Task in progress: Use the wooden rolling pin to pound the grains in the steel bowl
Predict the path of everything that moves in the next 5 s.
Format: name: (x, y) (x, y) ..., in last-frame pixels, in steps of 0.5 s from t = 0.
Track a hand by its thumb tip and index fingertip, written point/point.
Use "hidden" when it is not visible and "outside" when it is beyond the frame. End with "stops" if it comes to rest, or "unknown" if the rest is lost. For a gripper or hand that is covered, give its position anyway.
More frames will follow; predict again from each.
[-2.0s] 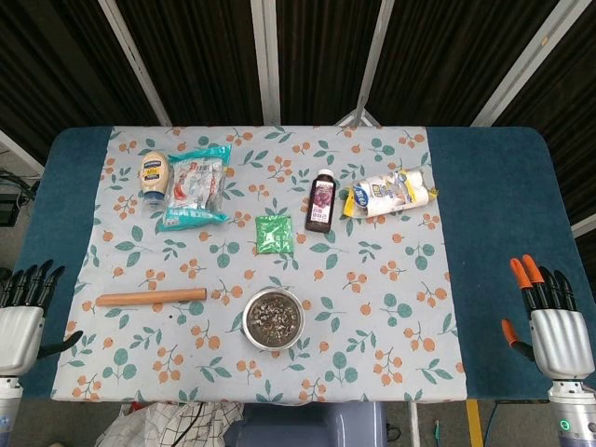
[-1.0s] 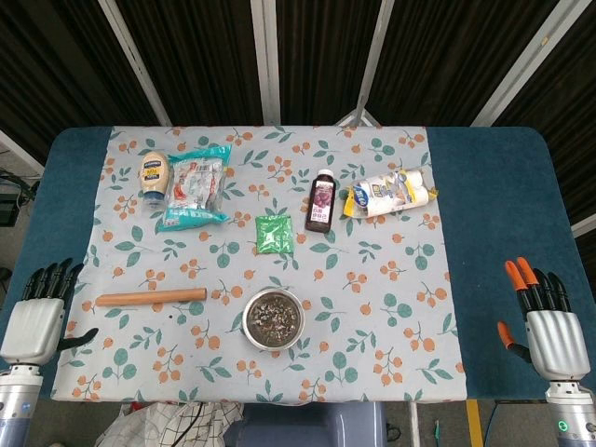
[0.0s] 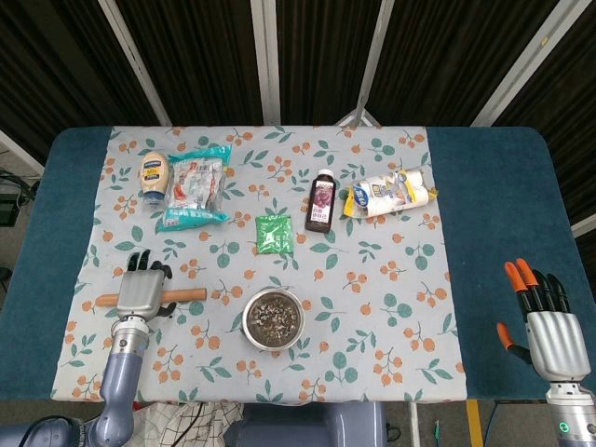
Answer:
wooden rolling pin: (152, 297) (152, 297) (152, 297) (153, 300) (164, 307) (168, 284) (166, 277) (180, 257) (175, 249) (175, 251) (189, 257)
left robot hand: (174, 304)/(170, 277) (185, 304)/(181, 283) (193, 304)/(188, 286) (191, 302)/(186, 287) (200, 294)/(192, 281) (193, 273)/(183, 261) (184, 258)/(170, 243) (188, 248)/(174, 240) (182, 241)/(167, 236) (182, 244)/(167, 238) (195, 249)/(180, 243)

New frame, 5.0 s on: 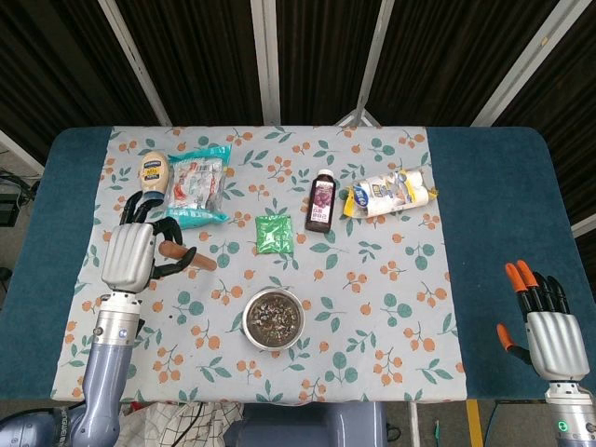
wooden rolling pin: (189, 257) (225, 268) (255, 283) (268, 291) (266, 296) (266, 303) (271, 302) (271, 305) (270, 306) (271, 302) (266, 306)
left robot hand: (195, 249)/(180, 243) (233, 260)/(218, 253) (264, 276)/(250, 268) (278, 285)/(265, 276) (277, 290)/(264, 281) (278, 297)/(266, 289) (282, 296)/(271, 290) (283, 298)/(271, 291) (282, 299)/(269, 292) (282, 295)/(270, 289) (278, 300)/(266, 293)

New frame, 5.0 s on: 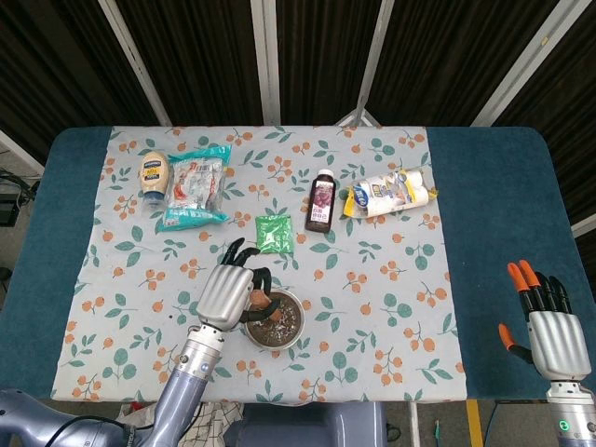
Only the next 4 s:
wooden rolling pin: (266, 306) (271, 302) (260, 283) (166, 243) (80, 242) (109, 261) (128, 271) (132, 273) (158, 252)
left robot hand: (278, 300)/(266, 293) (282, 295)/(270, 289) (270, 276)/(257, 270) (177, 234)/(163, 230) (95, 237)/(81, 233) (121, 261)/(110, 254) (146, 277)/(142, 260) (152, 280)/(152, 237) (151, 284)/(148, 227)

